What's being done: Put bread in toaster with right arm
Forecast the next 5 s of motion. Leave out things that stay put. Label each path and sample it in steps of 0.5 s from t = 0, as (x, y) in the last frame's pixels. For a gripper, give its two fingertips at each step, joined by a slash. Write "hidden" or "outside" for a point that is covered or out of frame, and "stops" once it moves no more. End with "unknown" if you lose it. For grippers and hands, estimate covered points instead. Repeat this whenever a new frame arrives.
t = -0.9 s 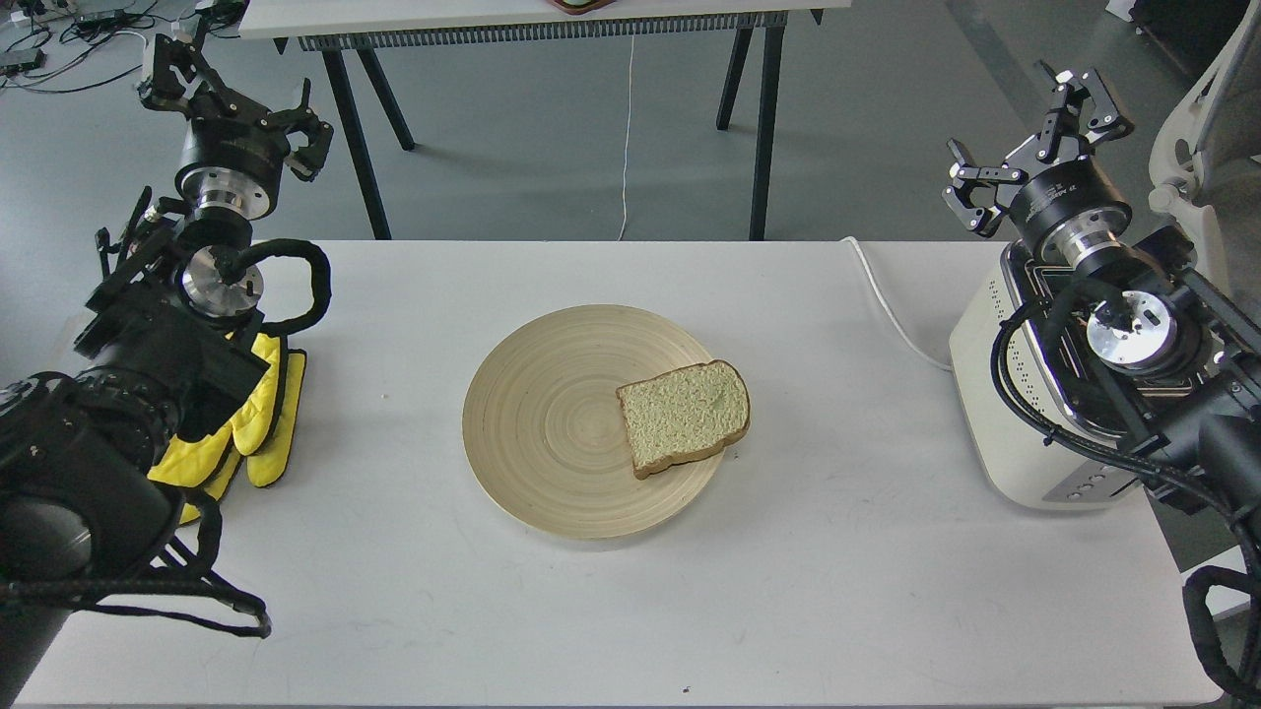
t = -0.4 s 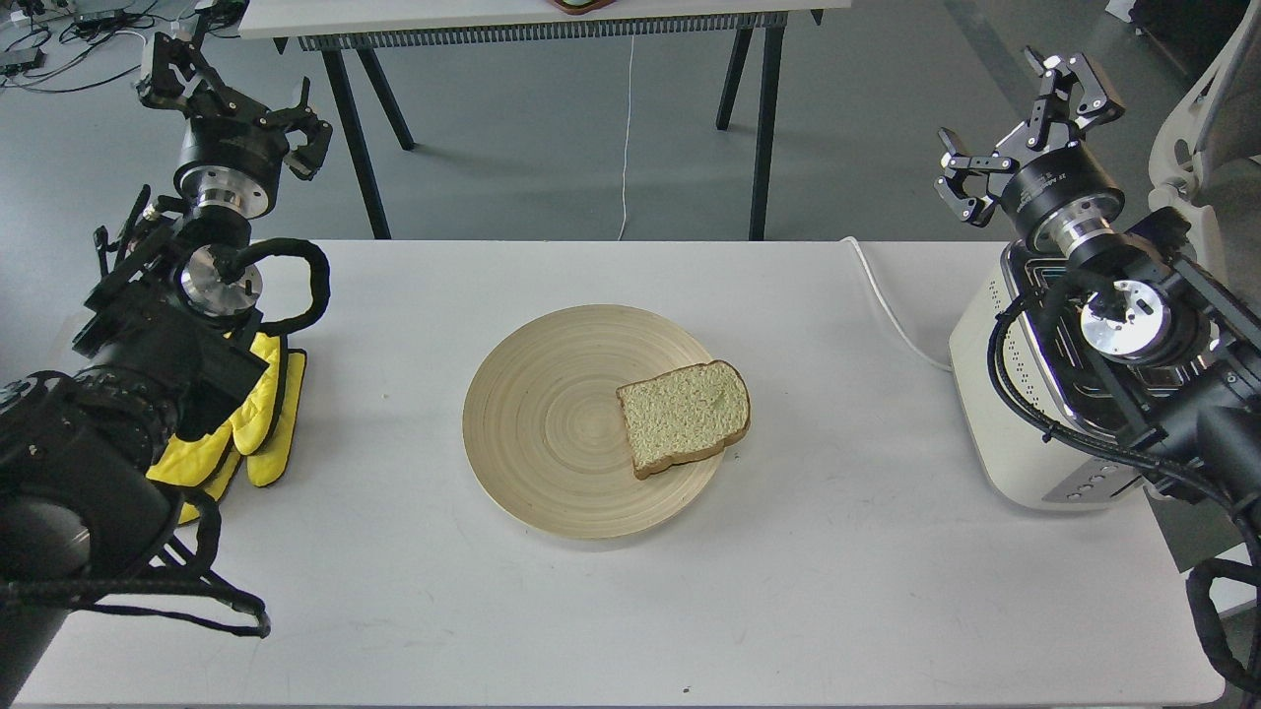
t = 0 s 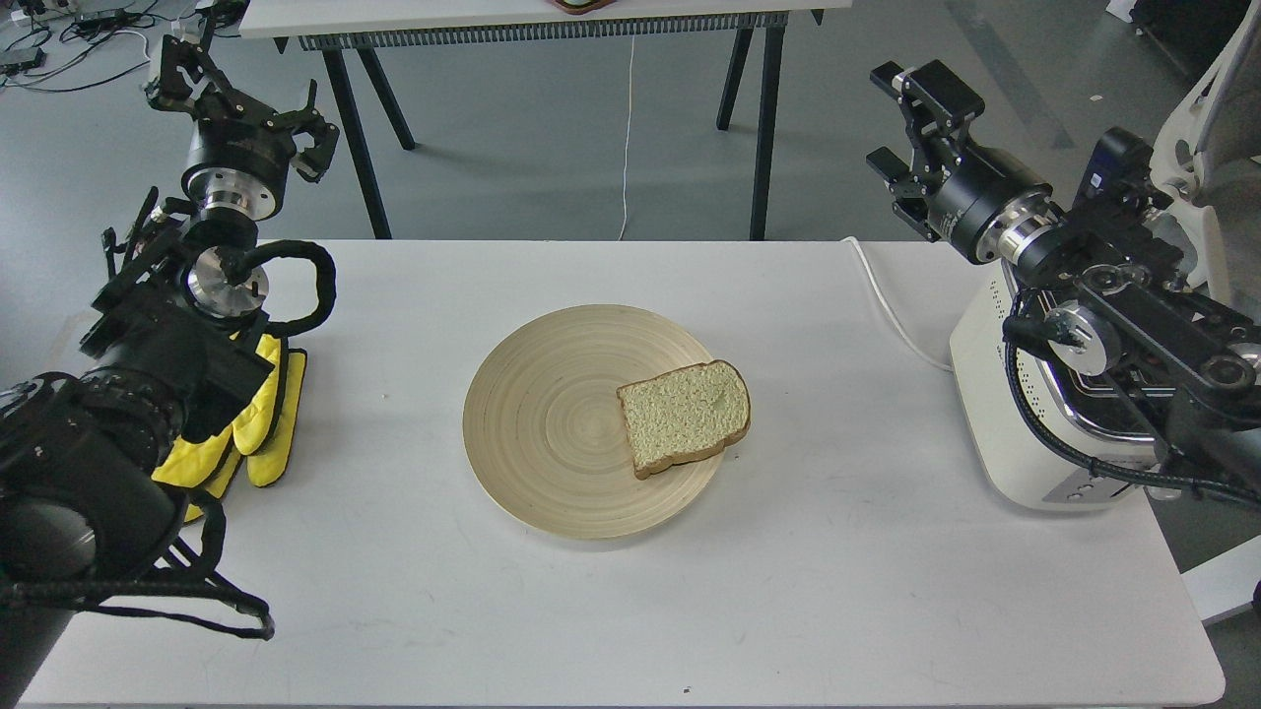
slice of bread: (684, 416) (684, 416) (684, 416) (684, 416) (707, 392) (786, 328) (984, 283) (1163, 254) (1134, 286) (1094, 327) (1081, 325)
robot's right gripper: (881, 70)/(875, 145) (774, 300)/(814, 327) (720, 369)/(758, 390) (717, 382)/(738, 393) (725, 383)/(728, 385) (809, 294)/(812, 296) (1114, 196)/(1120, 197) (1223, 204)/(1230, 205) (1183, 251)/(1193, 253) (1107, 228)/(1182, 241) (1105, 5)/(1082, 101)

